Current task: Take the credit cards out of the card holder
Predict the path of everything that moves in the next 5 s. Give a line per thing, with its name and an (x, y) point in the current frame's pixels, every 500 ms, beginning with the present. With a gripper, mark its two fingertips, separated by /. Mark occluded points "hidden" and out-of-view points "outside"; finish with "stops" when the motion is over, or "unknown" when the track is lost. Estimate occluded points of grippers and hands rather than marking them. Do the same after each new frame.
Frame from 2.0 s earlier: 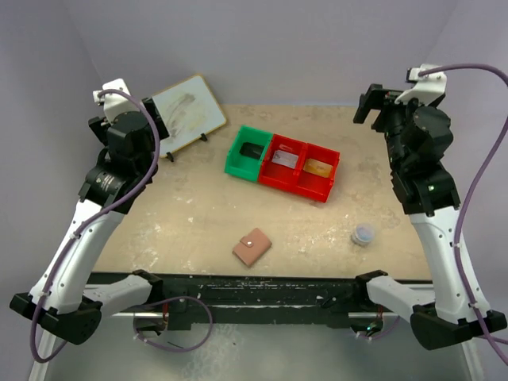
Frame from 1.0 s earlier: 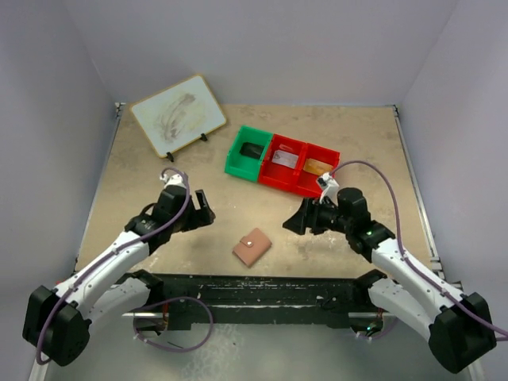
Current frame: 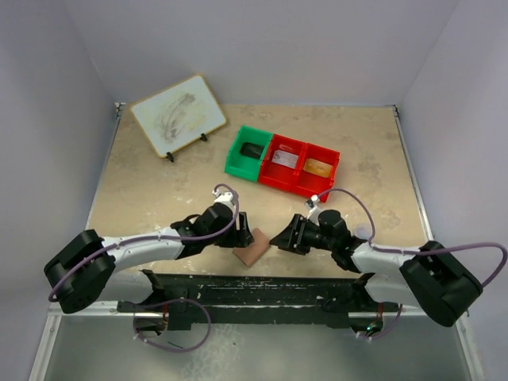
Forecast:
robot's left gripper: (236, 239)/(253, 240) (241, 242)/(250, 243) (245, 246)/(251, 246) (242, 241)/(251, 240) (240, 236)/(253, 238) (240, 241)/(254, 245) (243, 241)/(250, 243) (246, 241)/(247, 241) (238, 239)/(246, 240) (228, 239)/(238, 240) (225, 237)/(235, 238)
robot's right gripper: (270, 242)/(277, 246) (271, 242)/(278, 247) (260, 233)/(267, 237) (257, 219)/(266, 221) (269, 240)/(277, 243) (261, 240)/(269, 244) (256, 238)/(263, 241) (257, 237)/(261, 238) stops

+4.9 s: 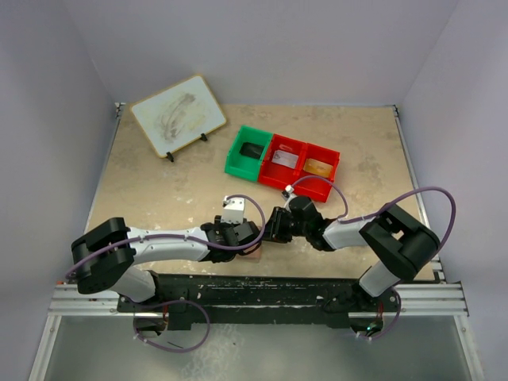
tan leather card holder: (251, 246) (251, 246) (251, 240) (253, 238) (263, 242) (262, 243) (261, 243) stops
robot's left gripper: (225, 237)/(236, 239) (233, 236)/(235, 236) (238, 227)/(239, 227) (251, 224)/(252, 224) (241, 228)/(242, 228) (232, 237)/(234, 236) (231, 238)/(232, 238) (231, 238)/(232, 238) (231, 238)/(232, 238) (230, 239)/(231, 239) (223, 245)/(224, 245)
robot's right gripper: (257, 236)/(260, 237) (256, 236)/(260, 237) (255, 229)/(263, 230) (261, 222)/(274, 224) (271, 238)/(280, 241) (267, 236)/(275, 238) (265, 230)/(274, 232) (266, 228)/(276, 230) (263, 232)/(272, 234) (253, 233)/(261, 235) (241, 238)/(250, 239)

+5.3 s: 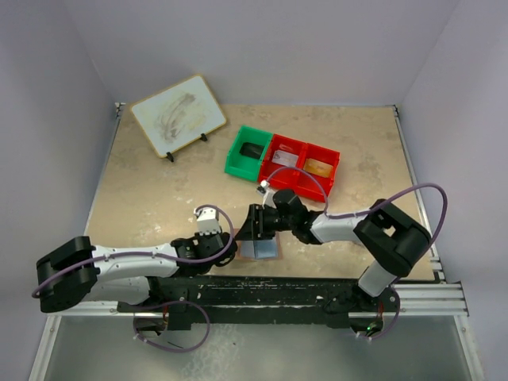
robot's left gripper: (223, 245)/(224, 245) (219, 243)/(224, 242) (238, 234)/(245, 233) (237, 244)/(239, 244) stops
robot's right gripper: (236, 237)/(245, 237) (243, 241)/(245, 241) (244, 240)/(245, 240) (249, 237)/(251, 238) (261, 225)/(269, 225) (262, 230)/(270, 230) (262, 228)/(270, 228) (262, 233)/(270, 233) (261, 232)/(269, 232) (265, 237)/(273, 237) (266, 239)/(274, 239)

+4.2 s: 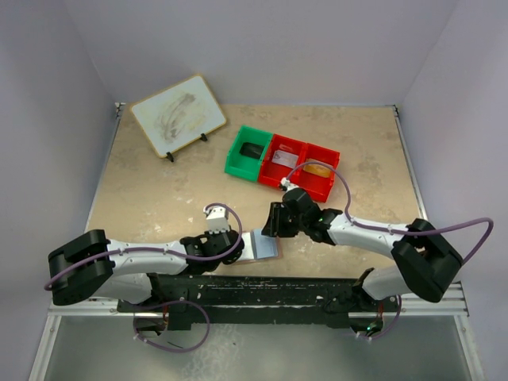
robot's left gripper: (233, 245)/(235, 245) (233, 245)/(235, 245) (234, 245)/(235, 245) (234, 245)/(235, 245) (234, 245)/(235, 245) (234, 245)/(235, 245) (230, 244)/(231, 244) (227, 243)/(229, 243) (244, 239)/(246, 239) (239, 244)/(241, 244) (238, 245)/(239, 245)
robot's right gripper: (262, 232)/(271, 232) (266, 241)/(273, 242) (266, 237)/(273, 237) (264, 243)/(272, 243) (258, 242)/(265, 243) (251, 241)/(257, 241) (242, 239)/(248, 239) (243, 242)/(246, 242) (248, 239)/(250, 239) (257, 231)/(263, 231) (262, 239)/(269, 239)

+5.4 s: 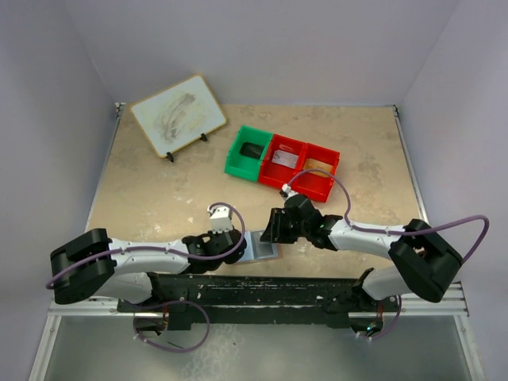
robot's left gripper: (236, 246)/(238, 246) (236, 246)/(237, 246) (236, 246)/(237, 246) (236, 246)/(237, 246) (236, 245)/(237, 245) (236, 245)/(237, 245) (233, 245)/(234, 245) (223, 242)/(225, 242) (216, 239)/(230, 237) (214, 232)/(237, 228) (193, 216)/(217, 209)
robot's right gripper: (261, 239)/(269, 239) (263, 237)/(272, 238) (261, 239)/(269, 239) (260, 239)/(267, 239) (257, 242)/(263, 242) (250, 239)/(256, 240) (245, 240)/(251, 240) (240, 240)/(246, 241) (245, 228)/(254, 228) (266, 212)/(282, 219) (257, 151)/(279, 156)

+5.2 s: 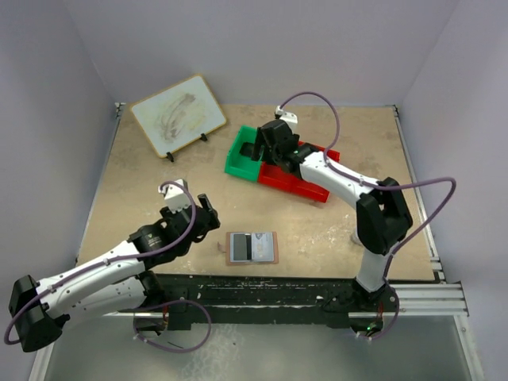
green plastic bin: (249, 153) (249, 153) (248, 155) (247, 158) (245, 163) (245, 165) (245, 165) (244, 166) (243, 171) stops
robot's left gripper: (191, 220)/(215, 212) (186, 225)/(210, 217) (187, 223)/(212, 216) (187, 223)/(212, 216) (189, 225)/(213, 218) (195, 229)/(217, 222) (195, 229)/(218, 223) (195, 230)/(218, 223) (204, 230)/(226, 224) (230, 234)/(243, 232) (229, 241)/(240, 240)
robot's right gripper: (257, 153)/(279, 156) (253, 158)/(276, 160) (248, 166)/(270, 166) (248, 171)/(270, 170) (245, 180)/(268, 176) (247, 185)/(269, 180) (243, 176)/(267, 173) (245, 182)/(269, 179) (249, 181)/(273, 177) (258, 208)/(274, 207) (249, 235)/(255, 236)

